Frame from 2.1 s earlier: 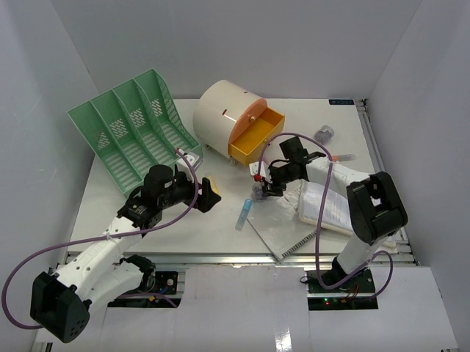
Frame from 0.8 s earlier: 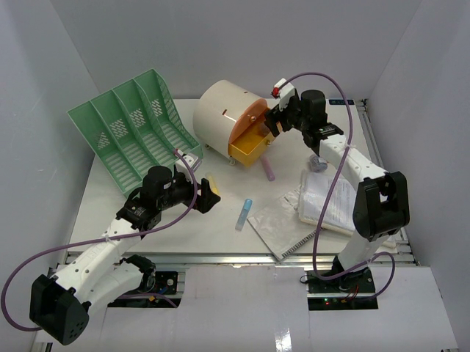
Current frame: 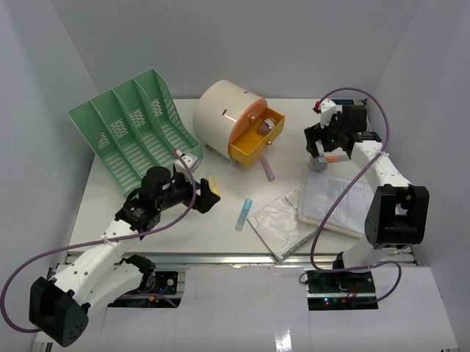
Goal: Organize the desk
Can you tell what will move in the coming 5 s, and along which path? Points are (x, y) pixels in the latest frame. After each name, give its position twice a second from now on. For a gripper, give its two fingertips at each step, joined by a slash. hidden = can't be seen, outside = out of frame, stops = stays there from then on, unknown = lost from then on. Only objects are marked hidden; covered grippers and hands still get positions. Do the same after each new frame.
small clear jar of clips: (317, 162) (317, 162) hidden hidden (257, 126) (256, 128) (254, 139) stops
small clear jar of clips: hidden hidden hidden hidden hidden hidden hidden hidden (324, 135) (324, 135) (309, 127)
robot's right gripper: (307, 149)/(326, 138) (307, 168)/(327, 161) (311, 167)/(323, 164) (298, 143)/(310, 137) (260, 135)/(269, 126) (257, 140)/(264, 129) (256, 142)/(268, 124) (313, 109)/(336, 108) (317, 128)/(337, 135) (317, 128)/(335, 137) (319, 134)/(330, 140)

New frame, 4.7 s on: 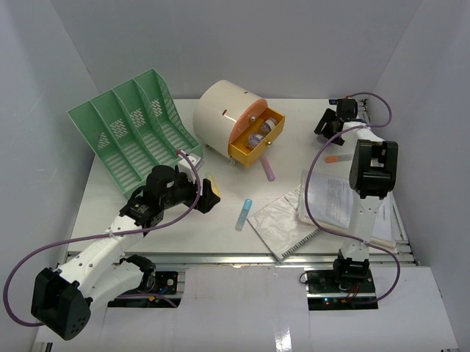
small clear jar of clips: (324, 135) (299, 122) (274, 116) (250, 133) hidden (248, 147) hidden hidden hidden hidden hidden
yellow drawer: (256, 137) (256, 137) (256, 137) (256, 137) (256, 137) (256, 137) (256, 137) (256, 137) (252, 134) (247, 131) (242, 128)
robot's left gripper: (202, 188)/(220, 198) (202, 188)/(219, 199) (201, 187)/(219, 198) (201, 186)/(219, 197) (201, 186)/(219, 197) (204, 186)/(220, 196) (270, 163)/(278, 171) (279, 156)/(285, 162) (261, 144)/(274, 157) (249, 133)/(264, 147) (245, 130)/(260, 144)
robot's right gripper: (317, 133)/(331, 140) (315, 138)/(326, 143) (263, 123)/(273, 112) (240, 145)/(247, 133) (239, 150)/(250, 132) (262, 139)/(275, 121) (302, 168)/(311, 156) (308, 165)/(317, 154) stops

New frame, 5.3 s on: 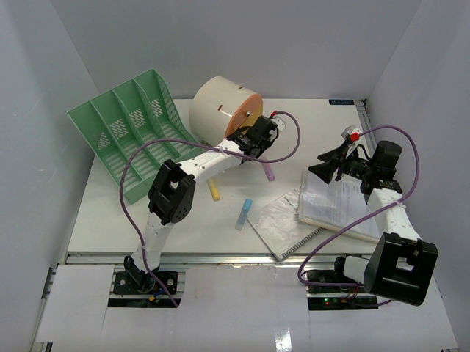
grey-green drawer: hidden hidden hidden (239, 139) (239, 139) (239, 139) (239, 139) (239, 139) (239, 139) (245, 140) (252, 143)
robot's left gripper: (246, 143)/(253, 149) (237, 135)/(252, 147) (240, 138)/(258, 150) (207, 166)/(228, 178) (188, 180)/(210, 190) (184, 179)/(207, 188) (180, 178)/(203, 186) stops
robot's right gripper: (309, 167)/(317, 156) (309, 167)/(317, 156) (306, 168)/(314, 158) (275, 172)/(281, 159) (240, 166)/(247, 156) (232, 157)/(241, 151) (227, 151)/(235, 150) (244, 147)/(251, 149) (240, 141)/(245, 143) (245, 143)/(246, 144) (260, 155)/(265, 156)

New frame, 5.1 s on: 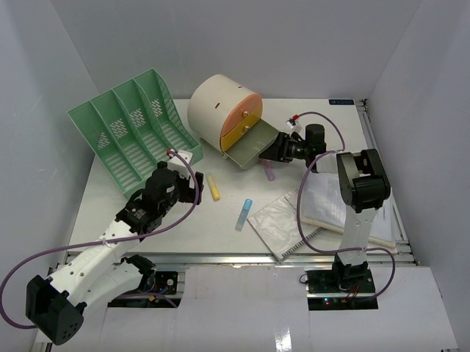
yellow highlighter: (213, 186) (213, 186) (213, 186) (211, 186) hidden hidden hidden (248, 147) (249, 147) (249, 147) hidden
robot's left gripper: (179, 177)/(202, 185) (195, 186)/(216, 191) (204, 194)/(222, 191) (207, 192)/(215, 190) (224, 200)/(229, 202) (250, 146)/(254, 150) (252, 139)/(262, 148) (205, 159)/(225, 174) (164, 173)/(190, 181) stops
robot's right gripper: (260, 155)/(266, 156) (277, 157)/(289, 151) (297, 162)/(310, 155) (301, 160)/(314, 152) (302, 163)/(314, 154) (300, 178)/(308, 163) (292, 203)/(294, 178) (258, 231)/(242, 214) (241, 221)/(230, 212) (240, 222)/(235, 218) (238, 209)/(234, 205)

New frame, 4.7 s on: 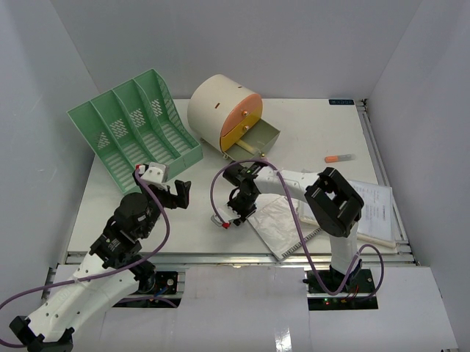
green highlighter: hidden hidden hidden (159, 205) (159, 205) (159, 205) (162, 205) (190, 201) hidden hidden hidden
robot's left gripper: (164, 174)/(190, 181) (167, 175)/(193, 182) (171, 177)/(196, 184) (165, 184)/(186, 187) (155, 192)/(173, 192) (153, 196)/(169, 198) (162, 199)/(166, 200) (184, 193)/(188, 194) (249, 152)/(252, 155) (251, 130)/(265, 143) (227, 154)/(244, 171)
robot's right gripper: (240, 221)/(236, 217) (238, 181)/(235, 176) (247, 151)/(242, 140) (255, 163)/(255, 146) (268, 191)/(269, 173) (268, 191)/(268, 173) (269, 191)/(269, 173) (272, 189)/(273, 170) (288, 177)/(292, 160) (298, 175)/(304, 160) (316, 176)/(324, 155)

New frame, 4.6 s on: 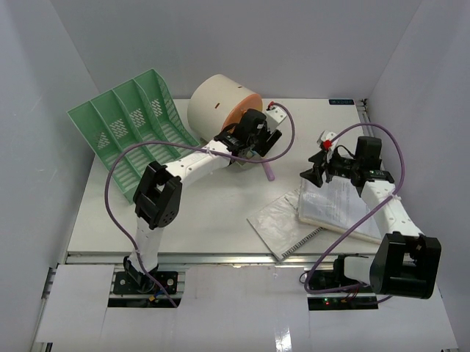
orange highlighter: hidden hidden hidden (339, 158) (340, 159) (303, 143) (264, 129) (260, 138) (255, 147) (253, 150) (253, 150)
robot's left gripper: (253, 131)/(268, 144) (216, 163)/(234, 180) (203, 166)/(223, 182) (201, 165)/(221, 181) stops
robot's right gripper: (300, 173)/(308, 159) (324, 168)/(328, 147) (340, 170)/(335, 152) (340, 169)/(336, 154) (338, 165)/(337, 160) (298, 143)/(299, 138) (251, 137)/(252, 131) (249, 140)/(249, 134) (252, 152)/(255, 134) (266, 182)/(282, 169) (266, 171)/(279, 165)

